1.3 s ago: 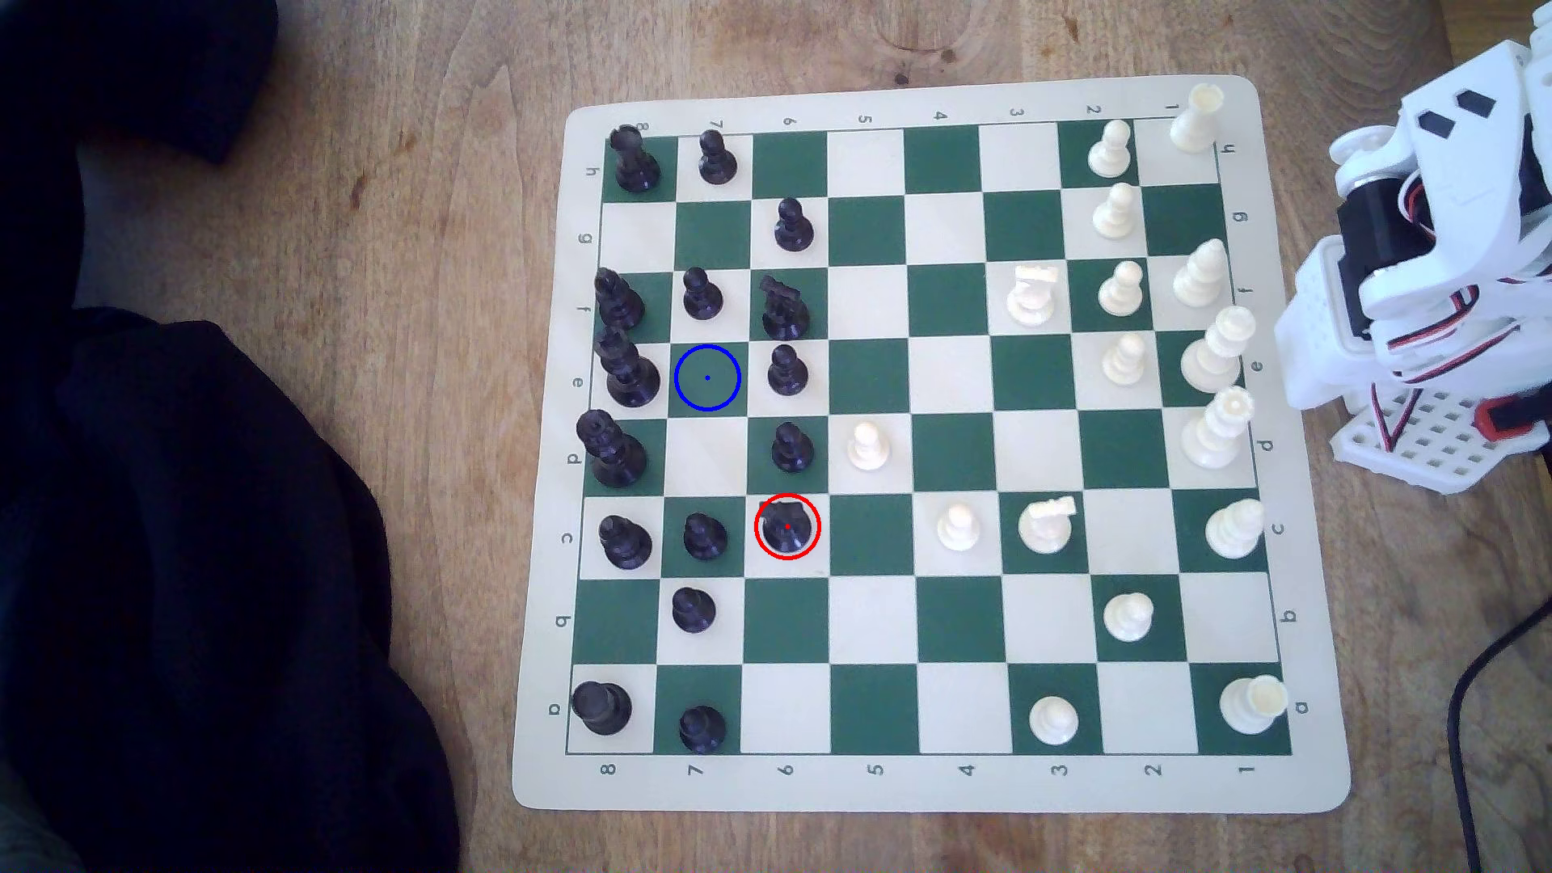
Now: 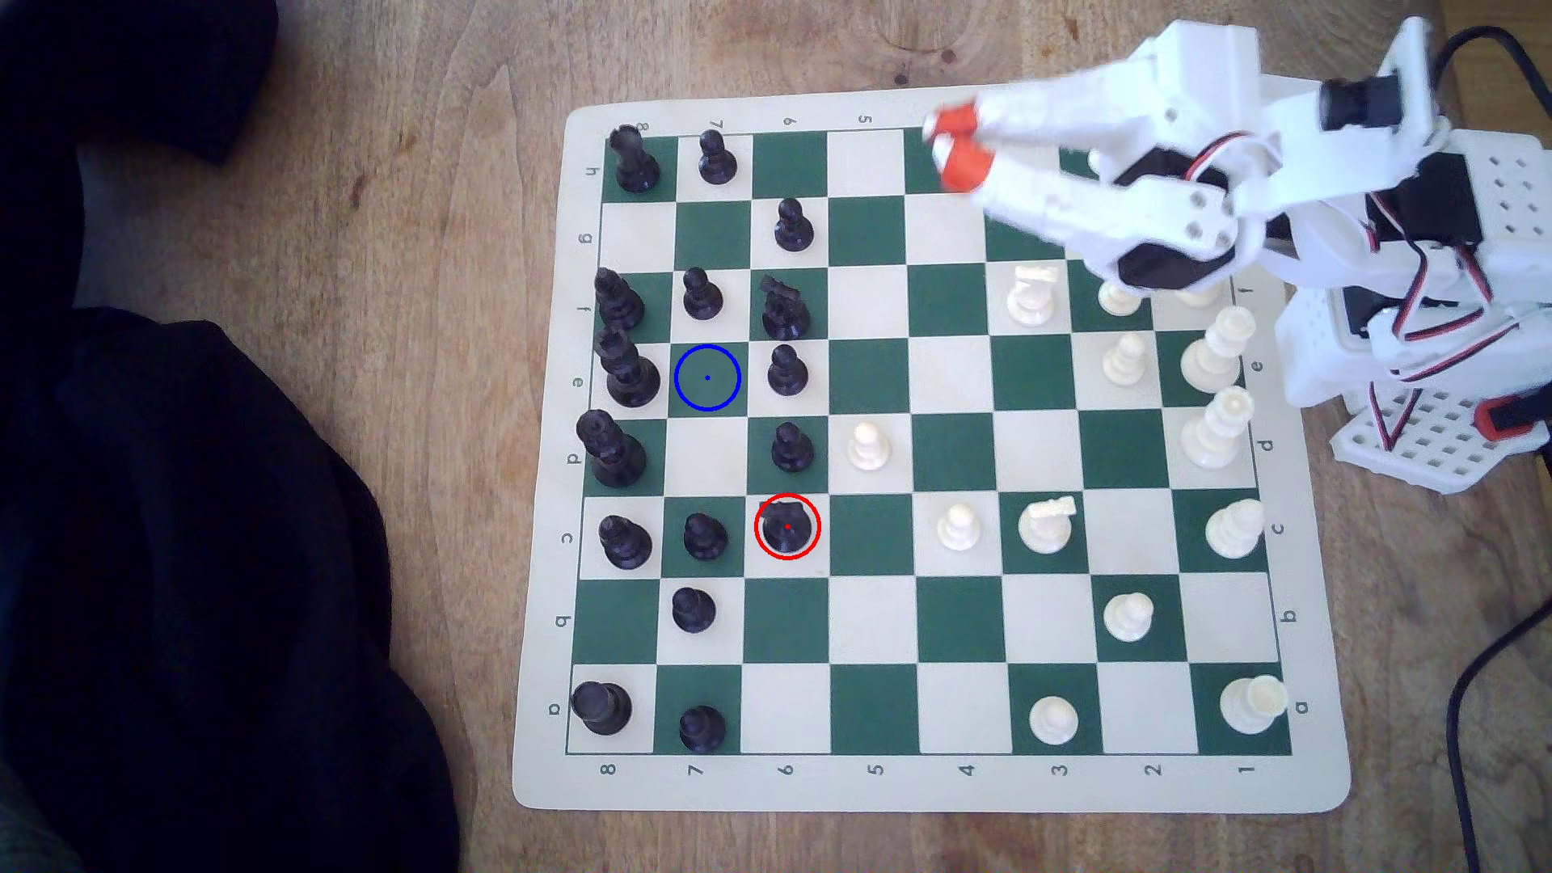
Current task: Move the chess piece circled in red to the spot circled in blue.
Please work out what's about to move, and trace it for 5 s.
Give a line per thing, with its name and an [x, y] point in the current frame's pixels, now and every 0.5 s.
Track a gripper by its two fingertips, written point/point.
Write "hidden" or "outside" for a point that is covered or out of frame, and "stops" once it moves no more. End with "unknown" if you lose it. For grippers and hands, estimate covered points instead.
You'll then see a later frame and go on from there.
gripper: [939, 129]/[939, 130] [874, 350]/[874, 351] [816, 448]/[822, 481] [771, 451]/[772, 487] [766, 471]/[768, 508] [773, 501]/[777, 536] [770, 509]/[774, 538] [777, 511]/[778, 521] [768, 527]/[769, 534] [728, 429]/[728, 436] [703, 365]/[703, 372]

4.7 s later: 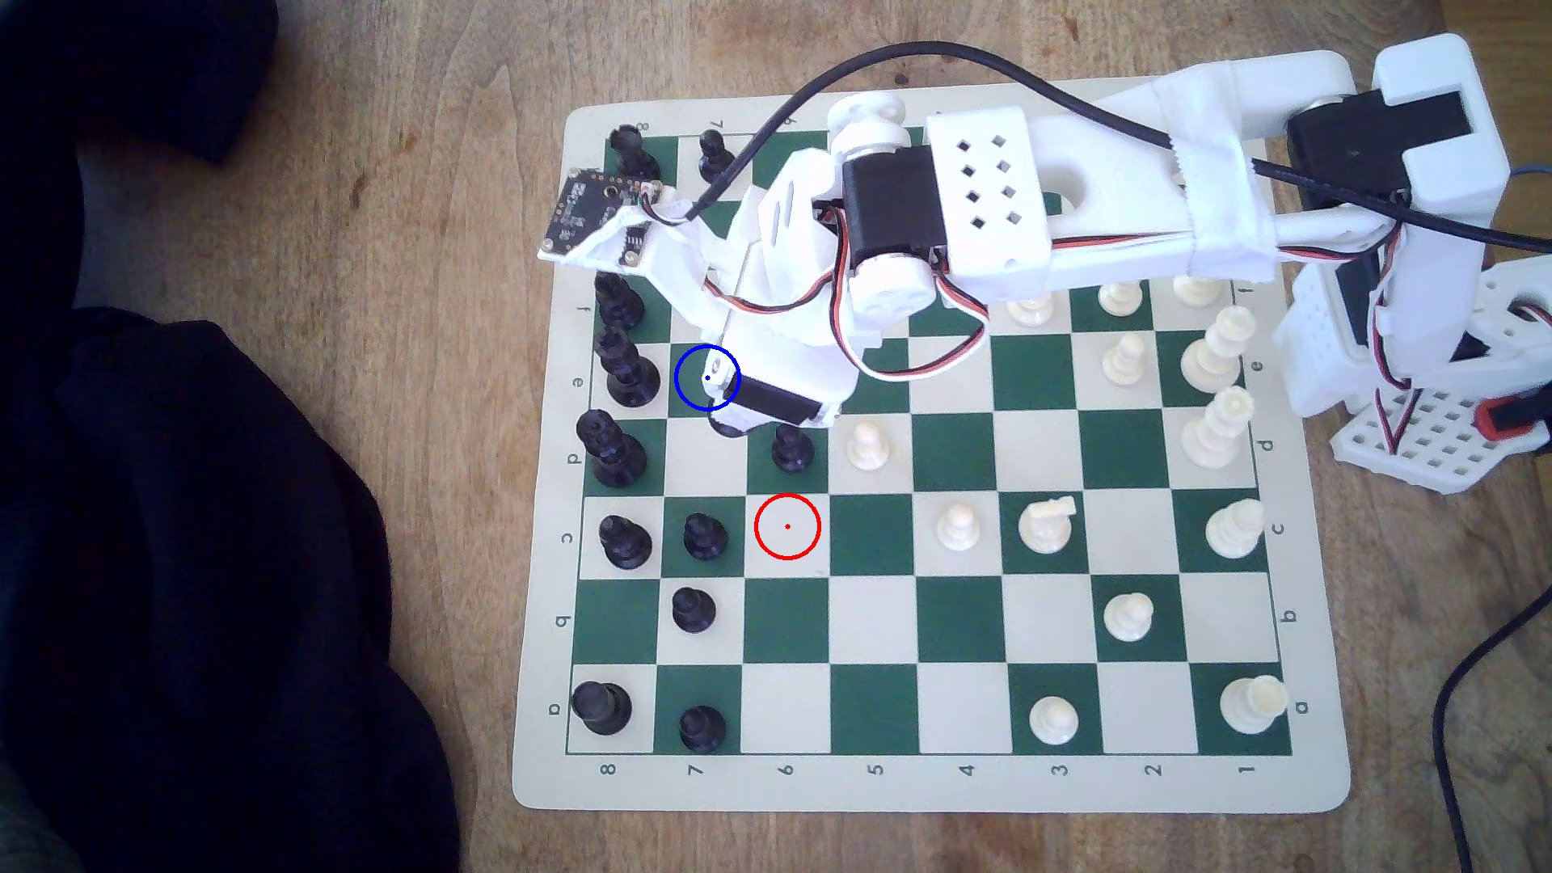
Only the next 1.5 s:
gripper: [724, 395]/[724, 402] [701, 370]/[701, 377] stops

